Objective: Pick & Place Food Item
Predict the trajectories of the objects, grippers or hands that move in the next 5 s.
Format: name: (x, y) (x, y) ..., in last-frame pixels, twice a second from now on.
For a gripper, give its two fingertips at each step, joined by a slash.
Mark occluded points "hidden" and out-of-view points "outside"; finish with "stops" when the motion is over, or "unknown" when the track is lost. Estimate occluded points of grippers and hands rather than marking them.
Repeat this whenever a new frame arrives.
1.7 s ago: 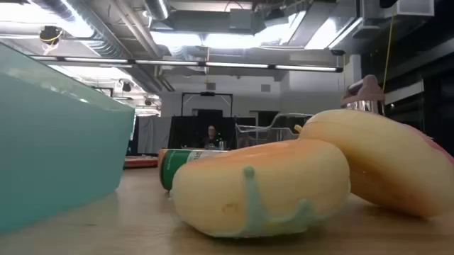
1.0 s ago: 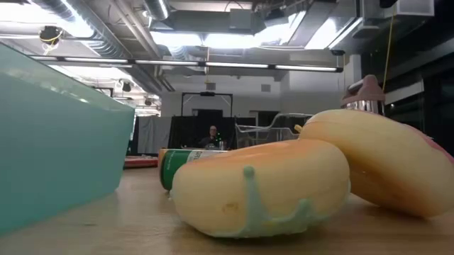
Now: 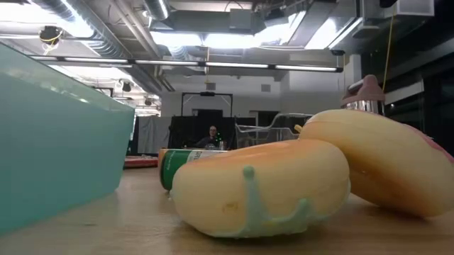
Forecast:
robot's left gripper: outside outside outside outside outside (158, 12)/(159, 10) (174, 62)/(176, 62) (168, 56)/(170, 56) (169, 59)/(171, 58) stops
robot's right gripper: outside outside outside outside outside (290, 1)/(290, 4) (302, 73)/(302, 76) (365, 112)/(360, 115) (379, 131)/(371, 136) (394, 151)/(382, 156) (394, 165)/(387, 166)

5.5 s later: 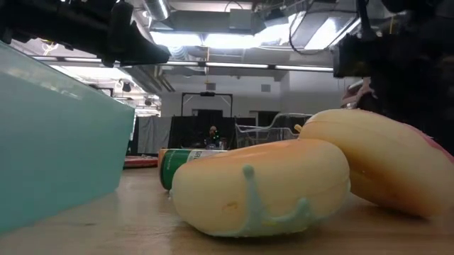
golden donut: hidden (417, 103) (450, 95) hidden hidden hidden hidden hidden hidden hidden hidden
robot's left gripper: (169, 61)/(171, 60) (169, 61)/(171, 60) (169, 61)/(171, 60) (169, 61)/(171, 60) (169, 64)/(170, 63) (169, 64)/(170, 63) (170, 62)/(171, 61) (171, 54)/(173, 53) (174, 51)/(175, 51) (174, 54)/(175, 53) (174, 58)/(175, 58)
robot's right gripper: (373, 150)/(373, 150) (413, 92)/(413, 92) outside outside outside outside outside (356, 46)/(350, 62) (308, 21)/(303, 53) (415, 2)/(387, 57) (425, 55)/(402, 93)

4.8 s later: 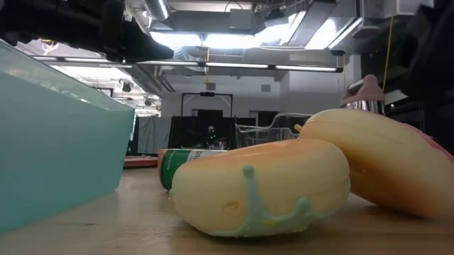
donut with green icing: (260, 188) (260, 188) (255, 196) (251, 196) (247, 195) stops
donut with pink icing: (382, 164) (382, 164) (379, 173) (372, 178) (331, 82) (387, 20) hidden hidden hidden hidden hidden
robot's right gripper: (433, 52)/(407, 90) (392, 59)/(376, 93) (400, 138)/(381, 160) (361, 147)/(358, 155) (332, 105)/(332, 105) outside outside outside outside outside outside

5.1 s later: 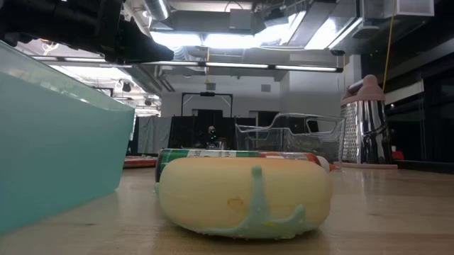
donut with green icing: (245, 197) (245, 197) (245, 197) (245, 197) (245, 197) (245, 198) (246, 200) (258, 157) (294, 27) hidden hidden
robot's left gripper: (175, 58)/(176, 57) (175, 57)/(176, 56) (154, 21)/(154, 20) outside outside outside outside outside outside outside outside
robot's right gripper: outside outside outside/(273, 15) outside/(227, 26) (245, 98)/(241, 124) (245, 120)/(239, 143) (241, 191)/(238, 197) (218, 143)/(218, 145) outside outside outside

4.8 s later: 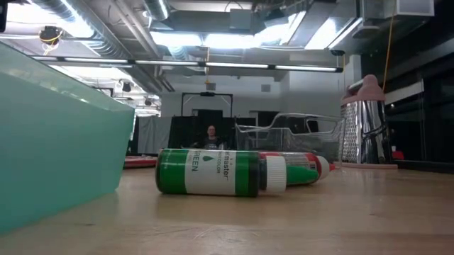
robot's left gripper: outside outside outside outside outside outside outside outside (184, 60)/(182, 57) (194, 79)/(193, 78) (191, 82)/(191, 81)
robot's right gripper: outside outside outside outside outside outside outside outside outside outside/(321, 2) (305, 10)/(314, 10)

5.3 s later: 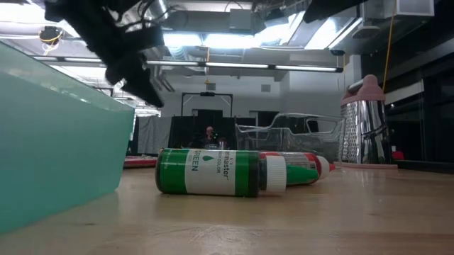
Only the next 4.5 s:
red snack packet: (135, 162) (135, 162) (135, 162) (135, 162) (135, 162) (134, 162) (144, 135) (153, 79) (135, 45) (113, 25)
robot's left gripper: (162, 107)/(162, 109) (123, 117)/(122, 123) (93, 135)/(78, 146) (92, 150)/(72, 170) (97, 153)/(83, 170) (92, 168)/(91, 168) (121, 122)/(121, 122) (143, 17)/(143, 17) outside outside
robot's right gripper: (306, 13)/(315, 13) (310, 19)/(318, 18) stops

